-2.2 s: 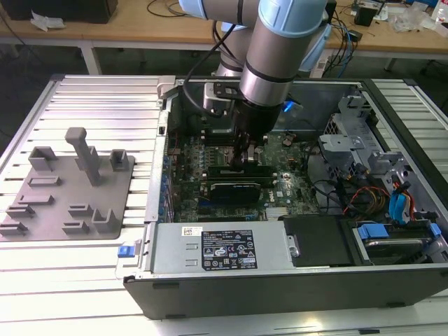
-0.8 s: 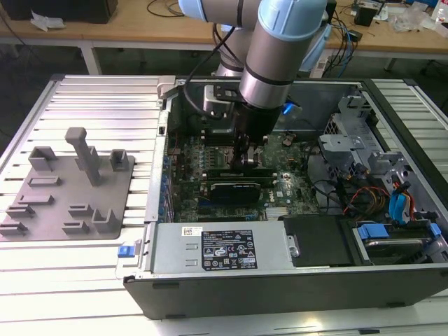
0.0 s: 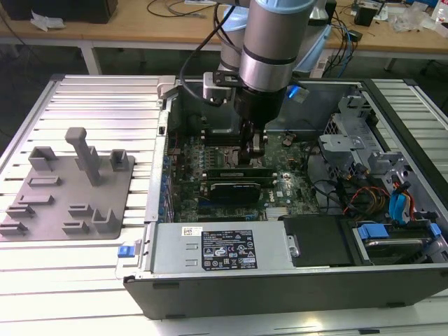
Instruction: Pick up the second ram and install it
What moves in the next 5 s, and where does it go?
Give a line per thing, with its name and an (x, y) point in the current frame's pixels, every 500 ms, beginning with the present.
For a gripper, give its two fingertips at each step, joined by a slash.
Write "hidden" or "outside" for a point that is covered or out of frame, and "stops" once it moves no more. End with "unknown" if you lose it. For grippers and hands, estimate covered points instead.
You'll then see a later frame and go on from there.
gripper: (238, 171)/(238, 174) (238, 171)/(239, 173) (238, 170)/(239, 173) (238, 170)/(239, 173) (238, 171)/(238, 171) (244, 171)/(244, 171) (258, 173)/(258, 173) (262, 178)/(262, 178) stops

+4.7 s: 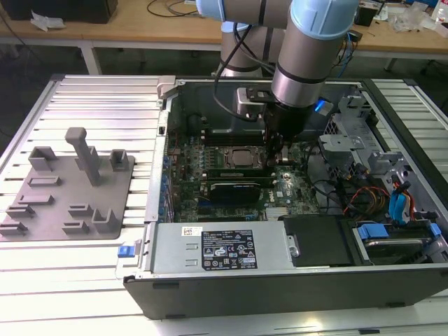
gripper: (262, 180)/(262, 180) (263, 179)/(263, 179) (263, 175)/(263, 175) (248, 176)/(248, 176) (233, 177)/(233, 177) (222, 178)/(222, 178) (221, 179)/(221, 179) (221, 180)/(221, 180) (221, 181)/(221, 181) (221, 178)/(221, 178) (222, 173)/(222, 173)

